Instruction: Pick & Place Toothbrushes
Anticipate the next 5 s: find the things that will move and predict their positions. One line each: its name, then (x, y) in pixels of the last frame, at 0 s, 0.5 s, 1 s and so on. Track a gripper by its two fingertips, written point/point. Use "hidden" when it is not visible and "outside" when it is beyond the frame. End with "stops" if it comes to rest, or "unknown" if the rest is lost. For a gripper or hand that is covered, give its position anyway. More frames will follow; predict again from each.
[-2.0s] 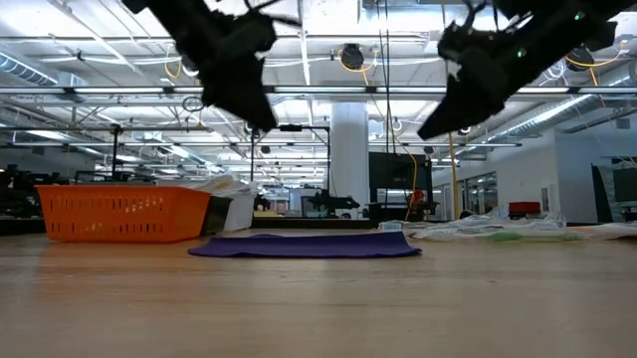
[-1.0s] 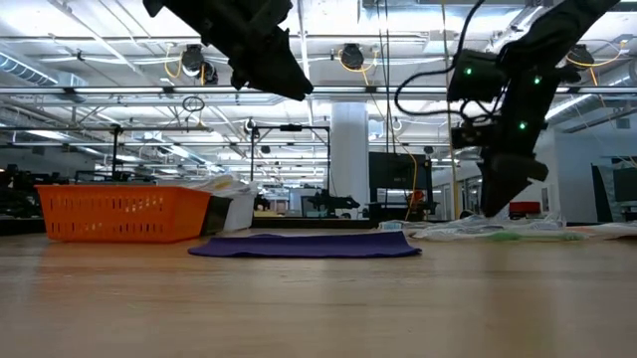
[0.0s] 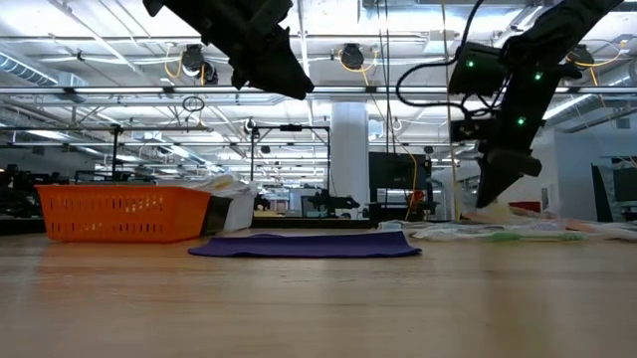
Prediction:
wrapped blue toothbrush: (460, 202) (446, 159) (434, 121) (424, 94) (418, 97) (416, 95) (435, 78) (422, 83) (420, 84) (418, 87) (343, 99)
wrapped orange toothbrush: (553, 221) (542, 209) (512, 192) (492, 182) (488, 184) (486, 184) (508, 176) (492, 177) (493, 180) (496, 189) (480, 219)
wrapped orange and white toothbrush: (501, 220) (488, 202) (463, 183) (445, 170) (439, 172) (436, 171) (452, 161) (441, 165) (443, 167) (444, 175) (426, 226)
wrapped green toothbrush: (502, 236) (502, 236) (504, 236) (505, 236) (507, 236) (508, 236) (508, 236) (508, 236) (510, 236) (511, 236) (518, 237)
robot's left gripper: (305, 97)/(313, 91) (306, 97)/(313, 91) (361, 66)/(369, 56) (402, 73)/(413, 65) (428, 56)/(441, 46) (429, 73)/(438, 68) (421, 81)/(430, 77) (420, 72)/(436, 61) (425, 71)/(429, 69) (419, 62)/(422, 60) (357, 67)/(359, 66)
robot's right gripper: (480, 202)/(480, 202) (466, 173)/(466, 173) (449, 141)/(449, 141) (436, 122)/(436, 122) (429, 127)/(429, 127) (428, 124)/(428, 124) (447, 111)/(447, 111) (433, 116)/(433, 116) (431, 119)/(431, 119) (441, 126)/(439, 131) (448, 131)/(444, 139)

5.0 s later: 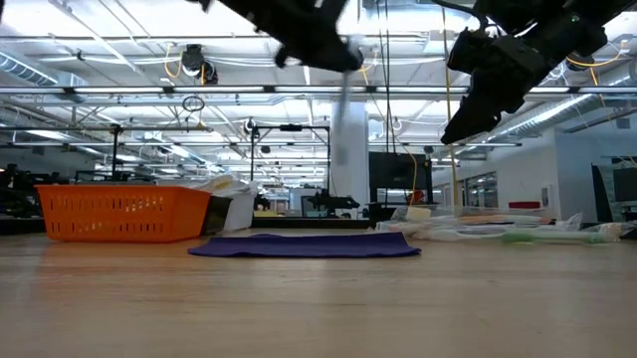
wrapped blue toothbrush: (343, 99) (227, 72) (182, 107) (157, 138) hidden hidden hidden hidden hidden hidden hidden
robot's left gripper: (357, 67)/(359, 66) (245, 47)/(248, 47) (193, 86)/(195, 86) (174, 125)/(177, 125) (165, 146)/(168, 146) (158, 155)/(163, 155) (151, 154)/(165, 156) (165, 149)/(180, 152) (232, 116)/(241, 109) (263, 91)/(265, 81) (271, 104)/(273, 95)
robot's right gripper: (448, 131)/(444, 139) (446, 129)/(443, 138) (445, 128)/(442, 137) (445, 128)/(442, 137) (445, 129)/(442, 137) (445, 129)/(442, 137) (446, 128)/(442, 137) (447, 130)/(444, 138) (456, 139)/(453, 147) (508, 189)/(502, 190) (522, 218)/(513, 214)

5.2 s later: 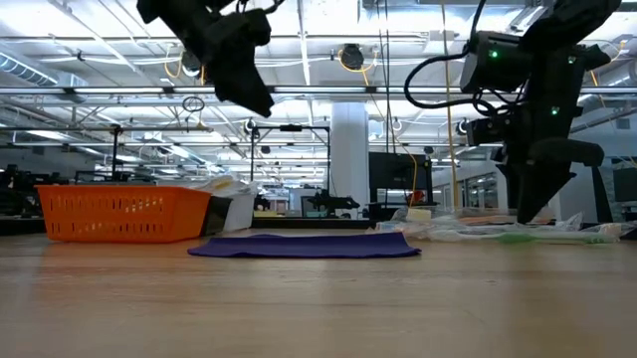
wrapped orange toothbrush: (480, 220) (468, 208) (415, 119) (396, 82) (388, 62) (387, 63) (379, 66) (328, 81) (251, 102) (173, 124) (142, 140)
wrapped orange and white toothbrush: (426, 226) (421, 226) (398, 229) (389, 230) stops
wrapped blue and white toothbrush: (430, 227) (438, 222) (418, 189) (407, 170) (401, 155) (403, 159) (419, 203) (430, 231) stops
robot's left gripper: (270, 116)/(272, 106) (280, 113)/(284, 103) (302, 87)/(306, 73) (336, 32)/(340, 12) (372, 44)/(379, 24) (378, 38)/(380, 31) (379, 35)/(379, 35) (328, 59)/(328, 59) (240, 80)/(240, 80) (184, 116)/(184, 115) (154, 132)/(154, 132)
robot's right gripper: (522, 220)/(515, 216) (517, 214)/(517, 213) (452, 138)/(452, 139) (413, 82)/(413, 82) (411, 82)/(411, 82) (413, 86)/(413, 86) (425, 101)/(423, 106) (434, 112)/(431, 118) stops

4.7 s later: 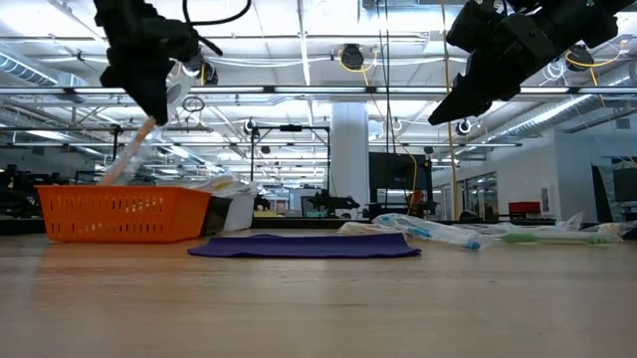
wrapped orange toothbrush: (142, 132) (142, 146) (145, 155) hidden hidden hidden hidden hidden hidden hidden hidden
wrapped green toothbrush: (524, 237) (524, 237) (524, 237) (524, 237) (524, 237) (524, 237) (525, 237) (517, 227) (477, 172) (436, 118) (402, 62)
robot's left gripper: (164, 124)/(164, 124) (149, 146)/(149, 146) (155, 157)/(155, 157) (154, 158)/(158, 157) (185, 154)/(194, 149) (291, 99)/(297, 85) (305, 82)/(310, 69) (305, 82)/(311, 69) (305, 83)/(310, 71) (307, 81)/(312, 68) (349, 50)/(355, 34)
robot's right gripper: (436, 115)/(433, 120) (436, 115)/(433, 120) (442, 133)/(438, 137) (436, 127)/(432, 132) (436, 127)/(432, 132) (472, 169)/(469, 172) (545, 207)/(541, 210) (566, 238)/(561, 237) (567, 239)/(566, 239) (496, 176)/(496, 176) (414, 72)/(414, 73)

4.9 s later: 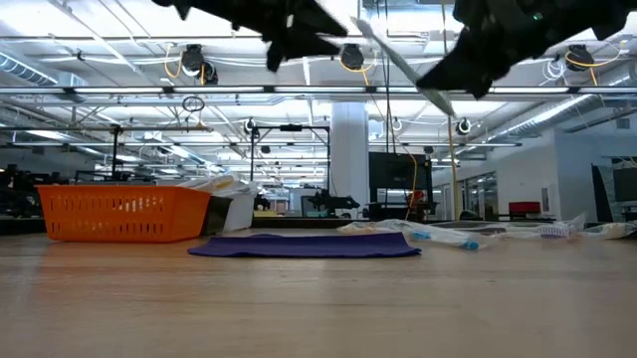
wrapped green toothbrush: (403, 66) (396, 50) (395, 50) (361, 55) (327, 60) (240, 107) (222, 137) (204, 167) hidden hidden hidden
robot's left gripper: (340, 53)/(346, 37) (385, 34)/(393, 16) (389, 24)/(392, 16) (390, 28)/(390, 27) (336, 43)/(336, 43) (250, 94)/(251, 94) (215, 137)/(216, 137) (215, 161)/(215, 161) (211, 160)/(221, 162) (221, 156)/(236, 158) (289, 121)/(297, 113)
robot's right gripper: (420, 86)/(420, 87) (407, 67)/(407, 68) (406, 69)/(406, 69) (406, 68)/(407, 72) (412, 81)/(413, 89) (412, 81)/(413, 89) (412, 81)/(413, 89) (412, 84)/(414, 91) (411, 83)/(412, 91) (412, 84)/(413, 92) (414, 89)/(415, 96)

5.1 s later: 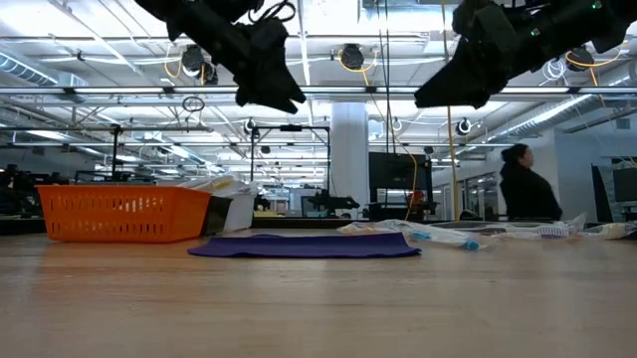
wrapped dark grey toothbrush: (498, 230) (498, 230) (498, 230) (496, 230) (462, 198) (407, 108) (381, 40) (373, 27) (363, 34) (352, 44) (343, 52)
robot's left gripper: (297, 113)/(304, 103) (306, 98)/(311, 87) (306, 97)/(311, 86) (308, 95)/(314, 83) (308, 95)/(314, 83) (314, 87)/(320, 75) (340, 30)/(346, 11) (345, 2)/outside outside outside (325, 22)/(325, 22)
robot's right gripper: (417, 96)/(418, 103) (487, 178)/(489, 179) (525, 221)/(526, 218) (529, 228)/(529, 228) (509, 207)/(509, 207) (437, 119)/(437, 119) (407, 54)/(407, 54) (391, 44)/(391, 44) (389, 45)/(389, 45) (390, 50)/(390, 51) (394, 63)/(394, 72)

